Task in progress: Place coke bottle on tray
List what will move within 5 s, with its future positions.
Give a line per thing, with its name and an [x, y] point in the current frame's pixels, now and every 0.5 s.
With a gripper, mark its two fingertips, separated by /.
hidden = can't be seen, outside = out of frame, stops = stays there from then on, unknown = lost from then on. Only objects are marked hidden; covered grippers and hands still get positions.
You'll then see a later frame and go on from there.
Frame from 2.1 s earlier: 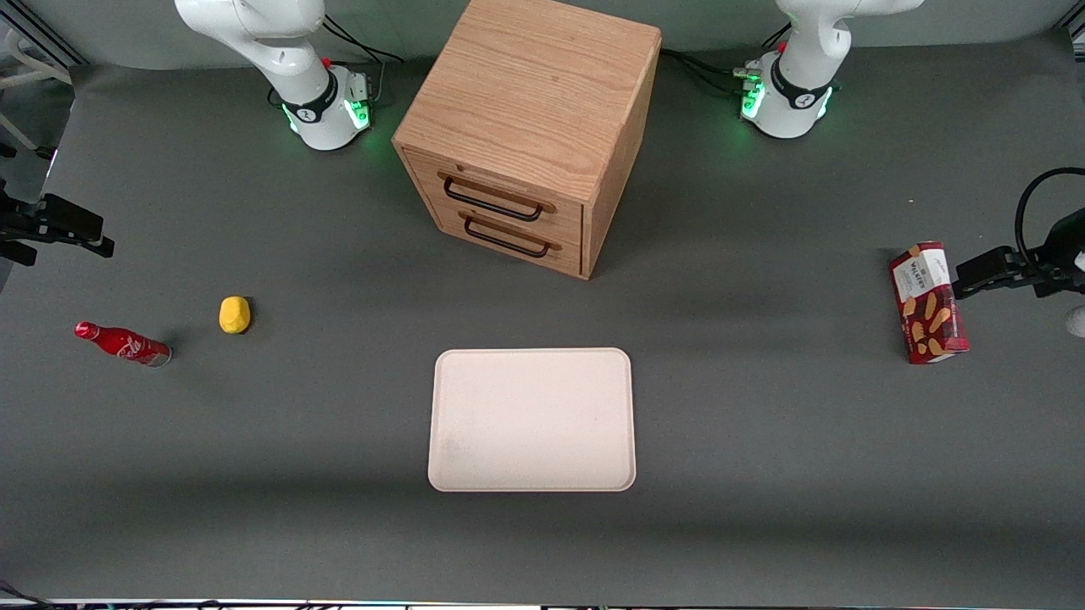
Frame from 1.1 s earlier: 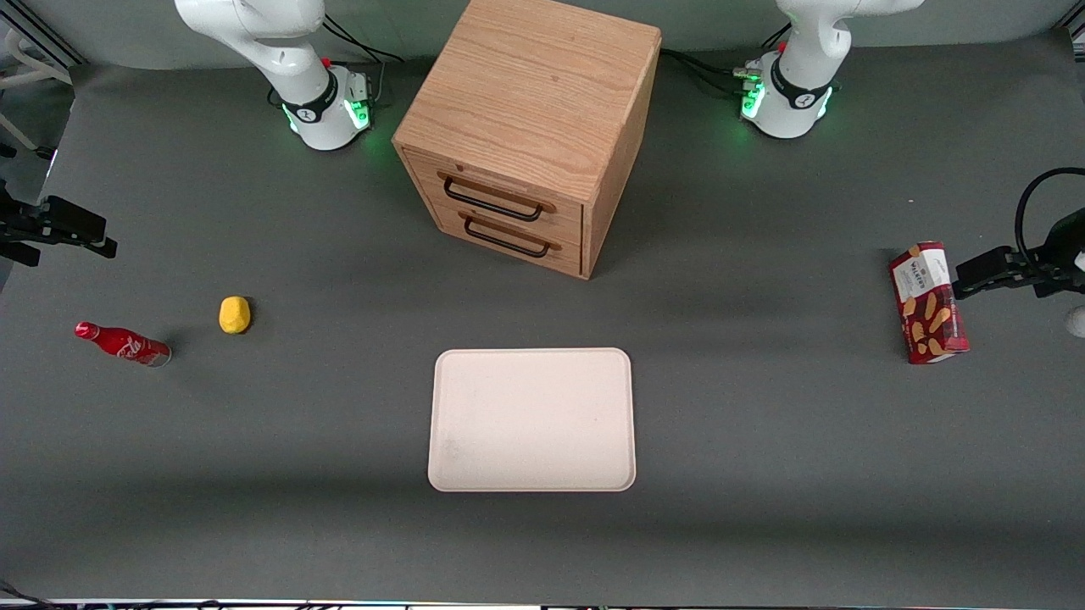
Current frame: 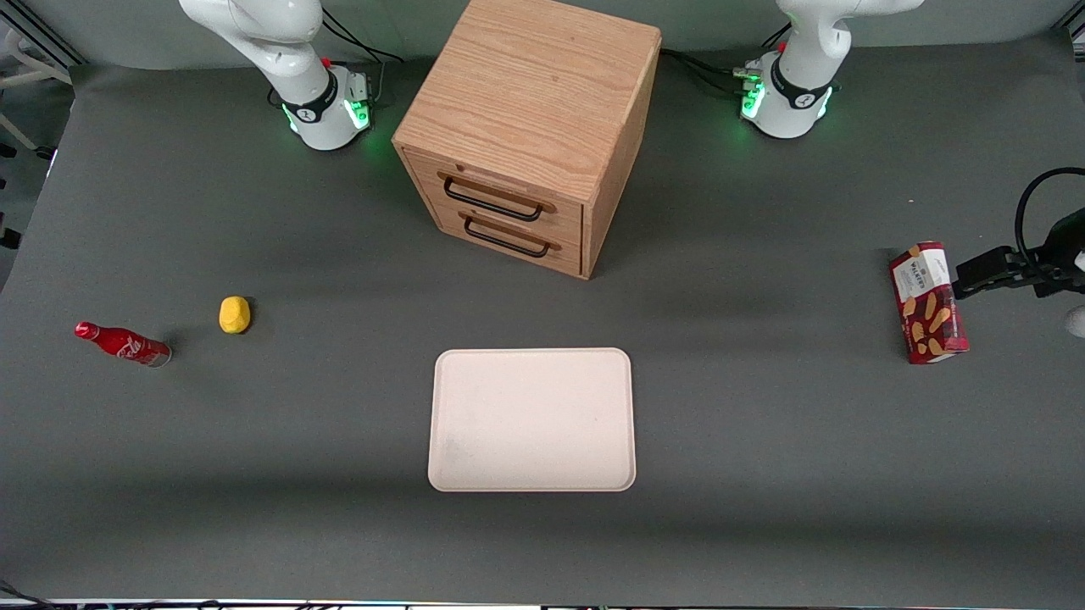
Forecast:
red coke bottle: [129, 346] [129, 346] [129, 346] [129, 346] [129, 346] [129, 346] [129, 346] [129, 346] [88, 325] [38, 293] [98, 304]
gripper: outside/[17, 244] outside outside outside/[45, 332] [38, 348]/[89, 338] [54, 338]/[103, 330] [70, 337]/[105, 331] [83, 337]/[99, 334] [31, 316]/[50, 312] outside [33, 292]/[56, 287]

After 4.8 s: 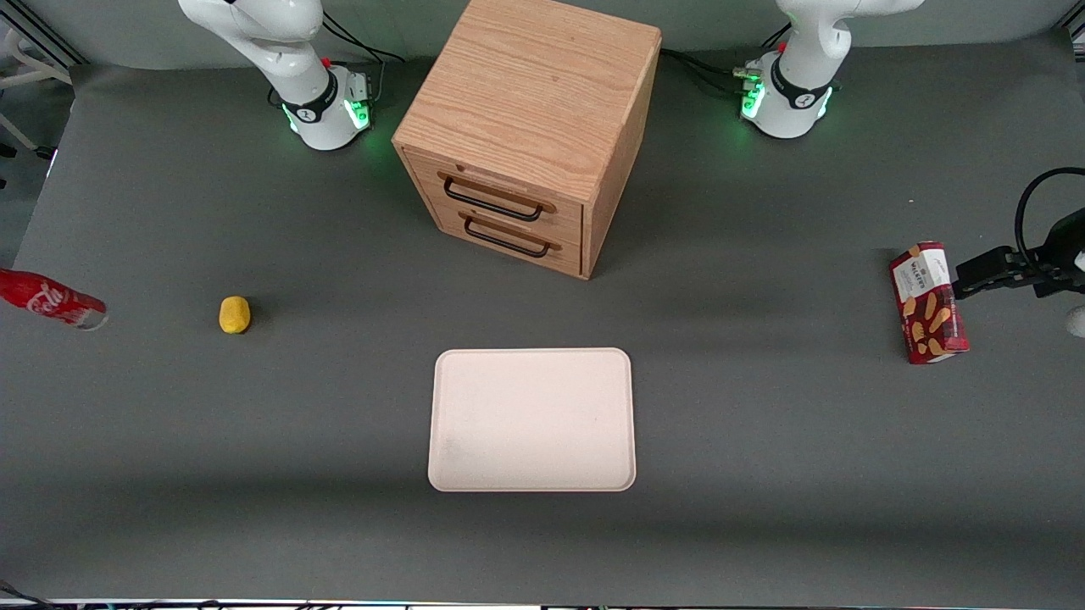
red coke bottle: [47, 297] [206, 321] [340, 345] [409, 366] [439, 407] [442, 432] [450, 427] stops
gripper: outside/[6, 277] [141, 307]/[165, 304] [325, 325]/[346, 328] [402, 336]/[421, 341] [401, 402]/[419, 408] [416, 420]/[432, 426] [430, 415]/[446, 420] [417, 411]/[453, 422] [316, 331]/[376, 348] [177, 232]/[247, 237] [78, 227]/[147, 225]

